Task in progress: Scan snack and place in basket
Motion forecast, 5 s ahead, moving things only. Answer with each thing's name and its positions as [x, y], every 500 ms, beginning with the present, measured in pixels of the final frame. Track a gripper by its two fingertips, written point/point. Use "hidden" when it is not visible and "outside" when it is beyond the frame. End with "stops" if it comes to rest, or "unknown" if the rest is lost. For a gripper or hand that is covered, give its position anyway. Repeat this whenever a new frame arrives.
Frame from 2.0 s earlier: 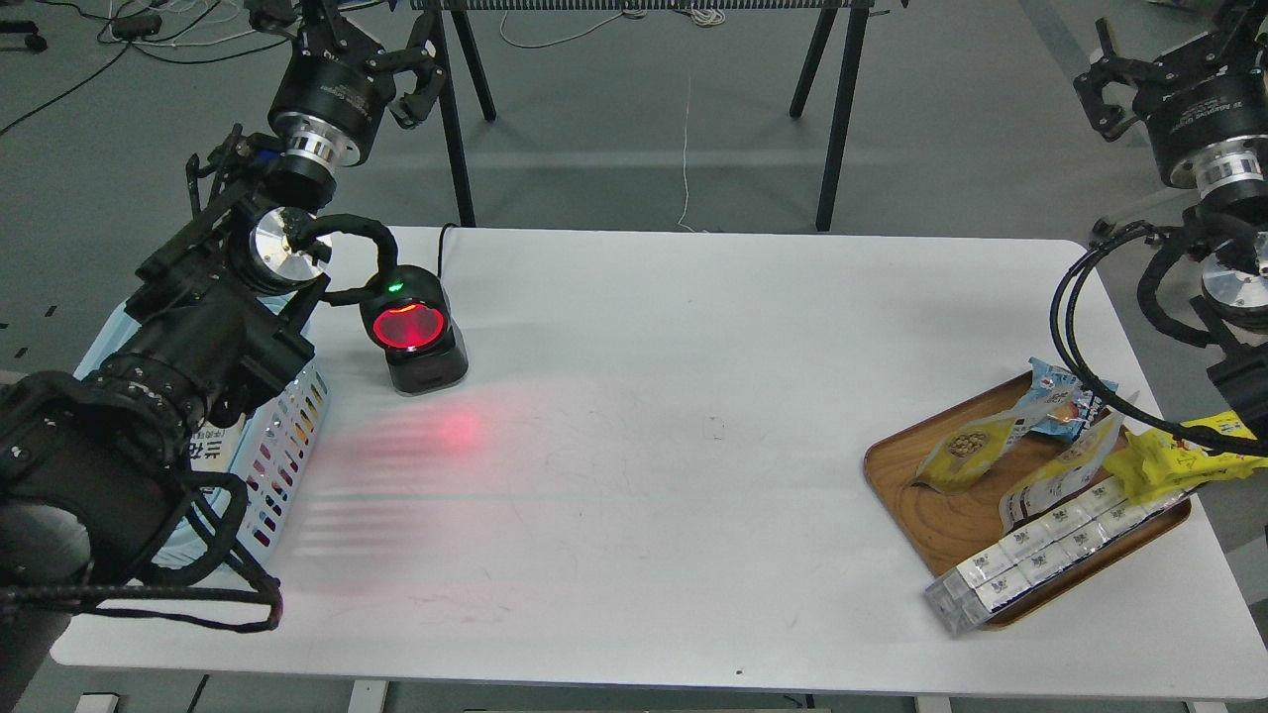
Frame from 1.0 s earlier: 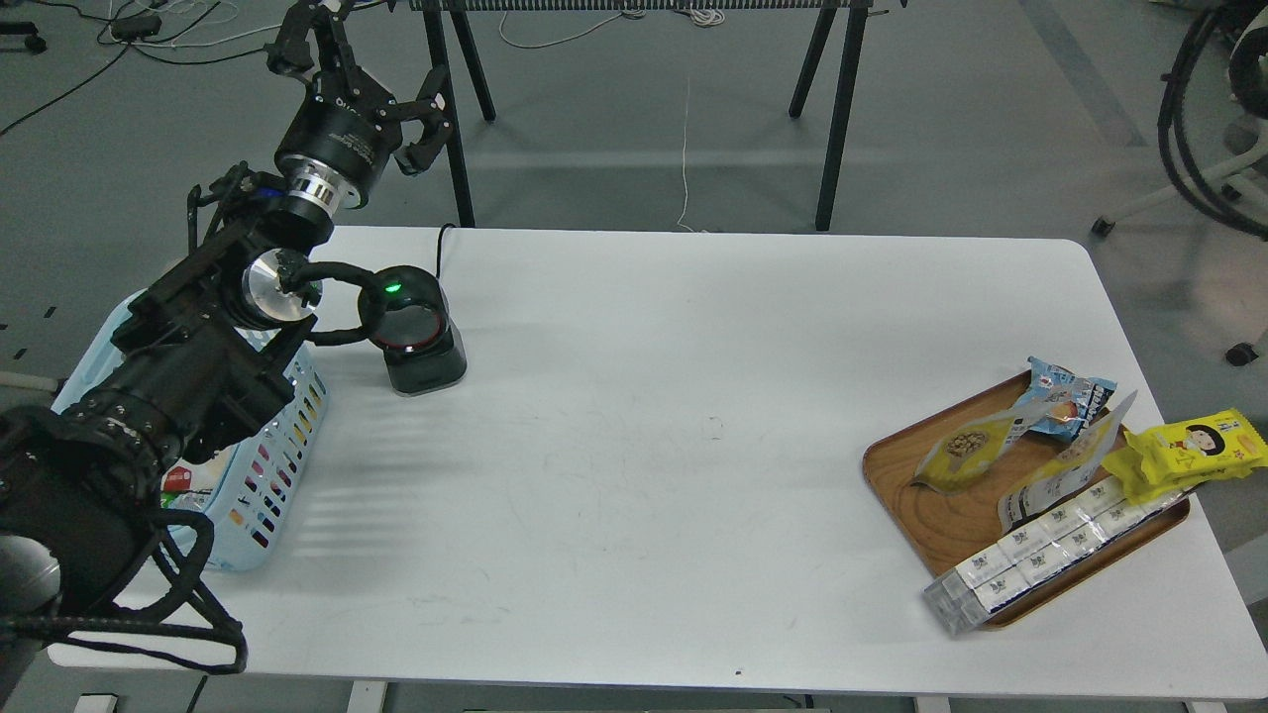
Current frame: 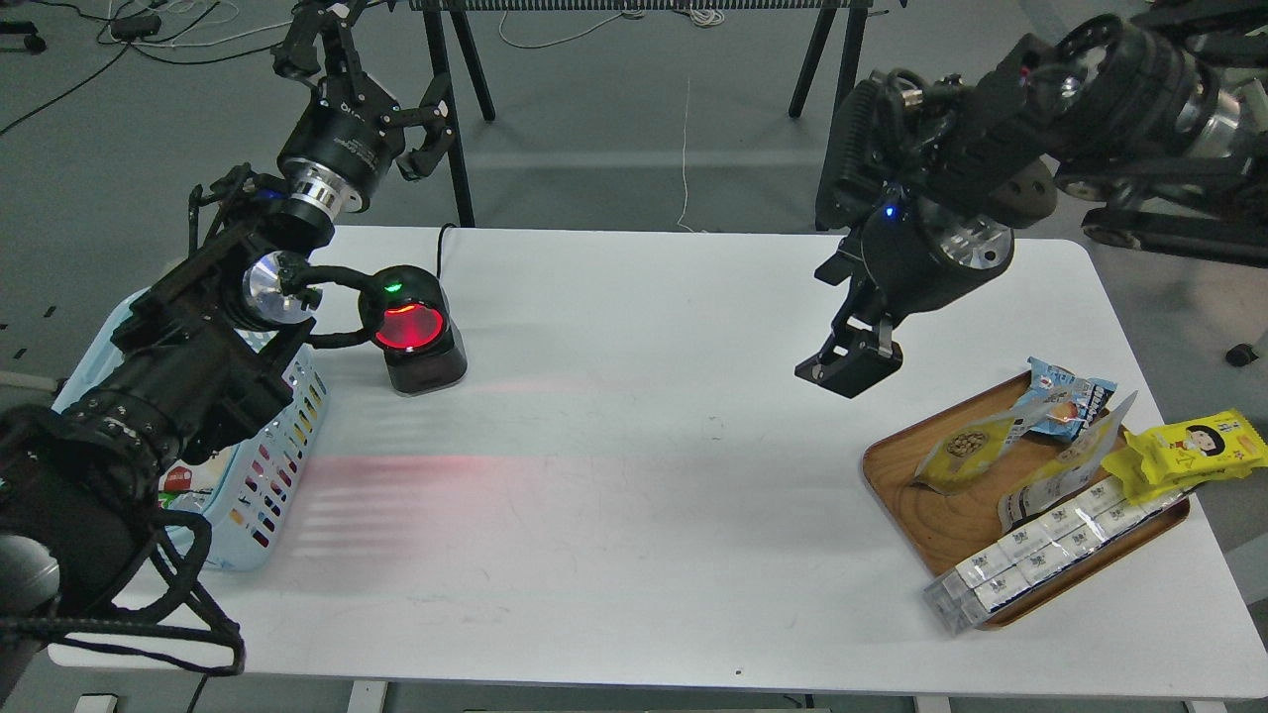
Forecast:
yellow and white snack pouch: [979, 444] [979, 444] [979, 444] [978, 443] [943, 433] [814, 432] [684, 430] [624, 426] [622, 437] [629, 436] [649, 427]
robot's left gripper: [385, 27]/[456, 101] [388, 29]/[459, 103] [387, 34]/[458, 107] [385, 28]/[457, 101] [381, 25]/[454, 99] [370, 21]/[443, 95] [366, 22]/[439, 96] [358, 30]/[430, 103] stops
robot's right gripper: [800, 367]/[824, 281] [946, 443]/[937, 366] [1007, 441]/[1003, 394] [1021, 415]/[1021, 415] [1010, 390]/[1010, 390] [853, 326]/[853, 326] [700, 374]/[700, 374] [677, 404]/[677, 404] [674, 400]/[674, 400] [674, 401]/[674, 397] [673, 410]/[674, 387]

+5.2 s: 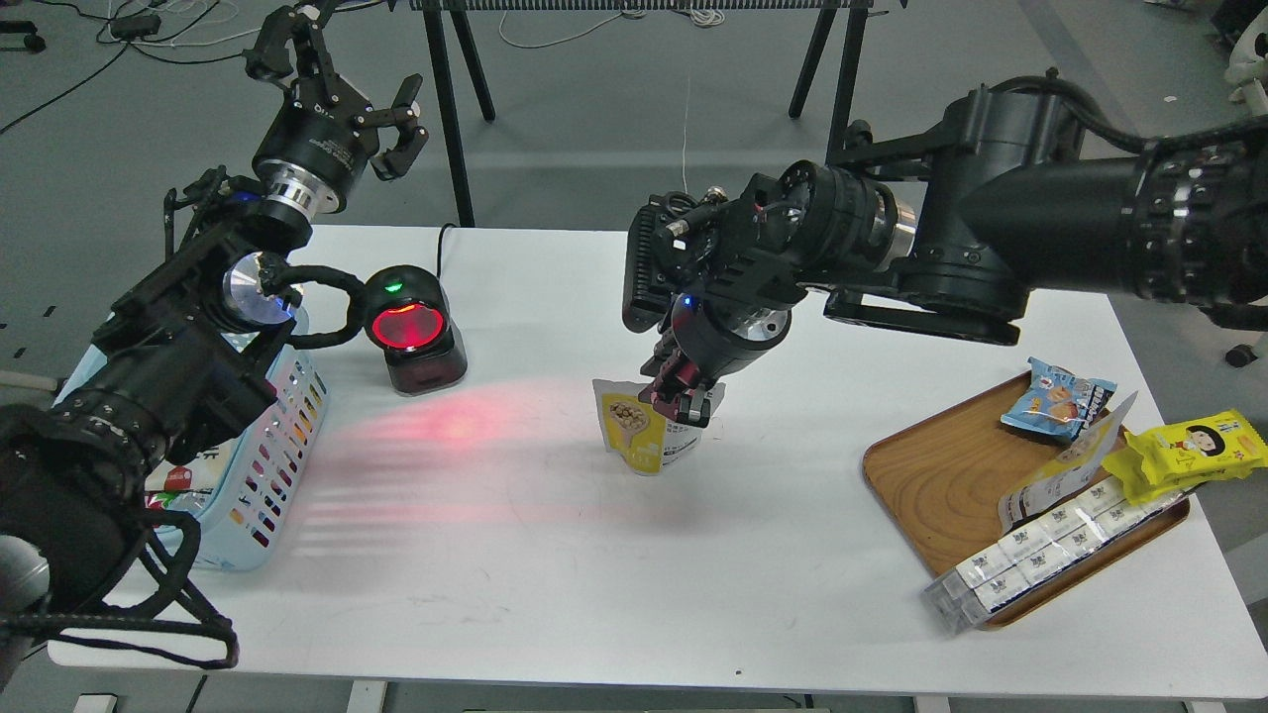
yellow and white snack pouch: [656, 424] [656, 424] [656, 424] [656, 424] [656, 424] [656, 424] [656, 424] [656, 424] [658, 422] [660, 425] [576, 402]
robot's left gripper: [355, 28]/[428, 101] outside/[441, 80] [513, 1]/[539, 93] [664, 45]/[614, 85] [794, 223]/[740, 153] [719, 406]/[702, 324] [663, 409]/[651, 351] [653, 398]/[642, 351] [656, 382]/[651, 366] [662, 381]/[662, 380] [587, 353]/[587, 352]
robot's right gripper: [656, 411]/[659, 365] [647, 262]/[683, 184] [801, 99]/[852, 108] outside/[1038, 99] [1216, 54]/[1118, 144] outside/[1173, 156] outside/[1165, 143] outside/[1176, 130] outside/[1187, 133] outside/[1195, 129] outside/[1205, 121]

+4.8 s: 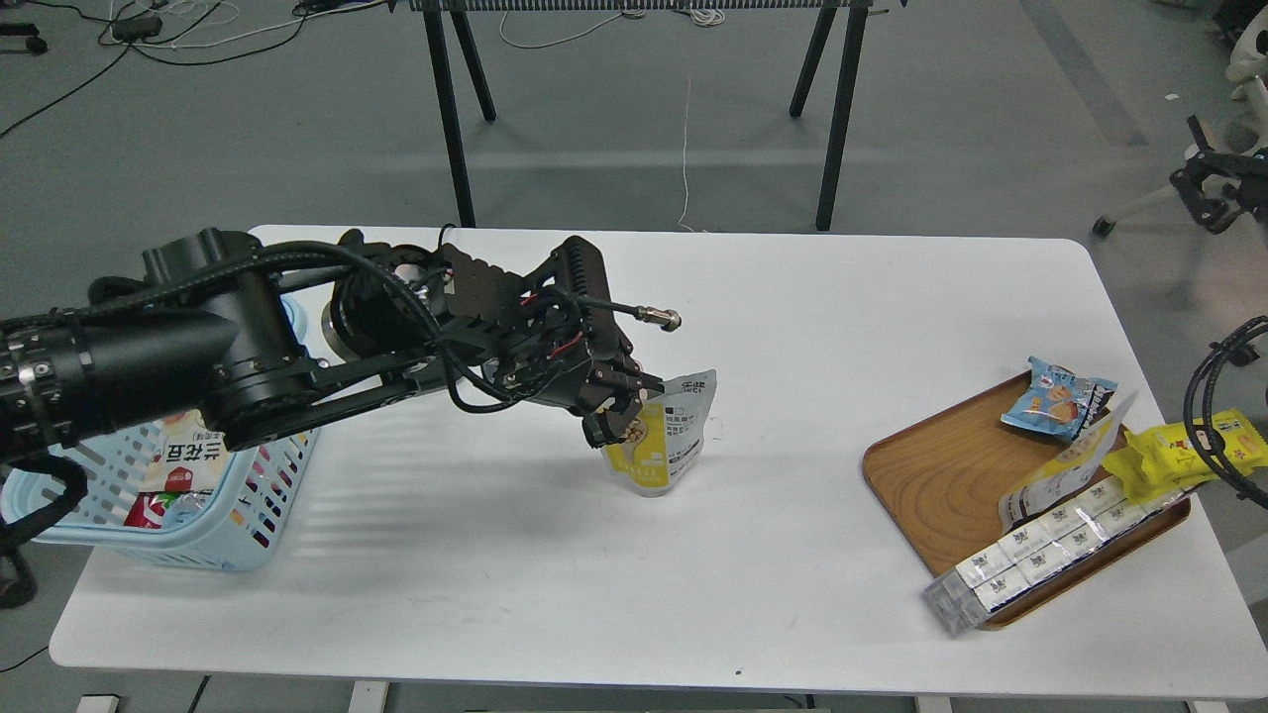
yellow and white snack pouch: [660, 430] [511, 386] [454, 395] [447, 390] [404, 357] [341, 320] [206, 328] [139, 382] [168, 448] stops
robot's left gripper: [650, 381]/[649, 380] [475, 345]/[474, 345] [429, 346]/[429, 345] [426, 347]/[426, 346] [419, 328]/[419, 327] [294, 273]/[293, 272] [140, 287]/[139, 286] [69, 334]/[68, 332] [85, 383]/[54, 339] [227, 156]/[168, 148] outside
robot's right gripper: outside/[1200, 124] outside/[1200, 122] outside/[1198, 121] outside/[1199, 121] outside/[1197, 121] outside/[1196, 122] outside/[1197, 119] outside/[1179, 125] outside/[1183, 123] outside/[1211, 91] outside/[1219, 53]

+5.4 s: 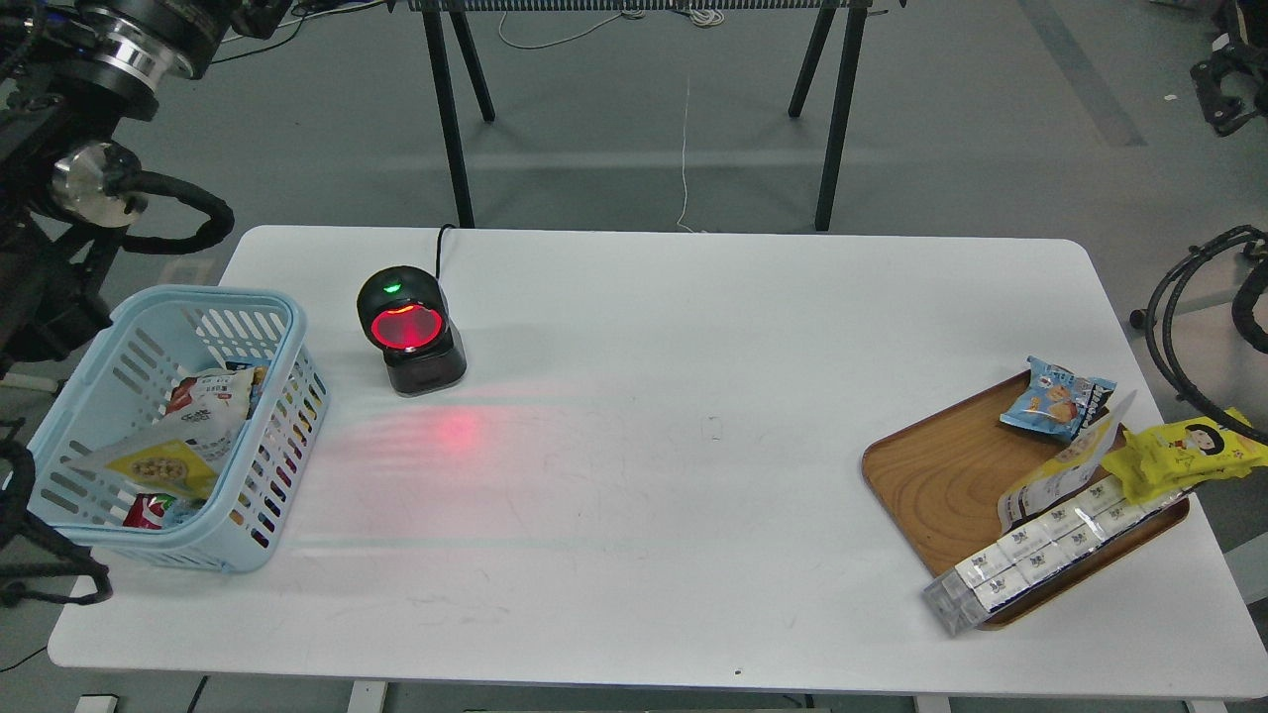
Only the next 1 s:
robot's left gripper: outside outside outside/[357, 33]
robot's right gripper: outside/[1233, 12] outside/[1154, 56] [1249, 12]/[1126, 61]

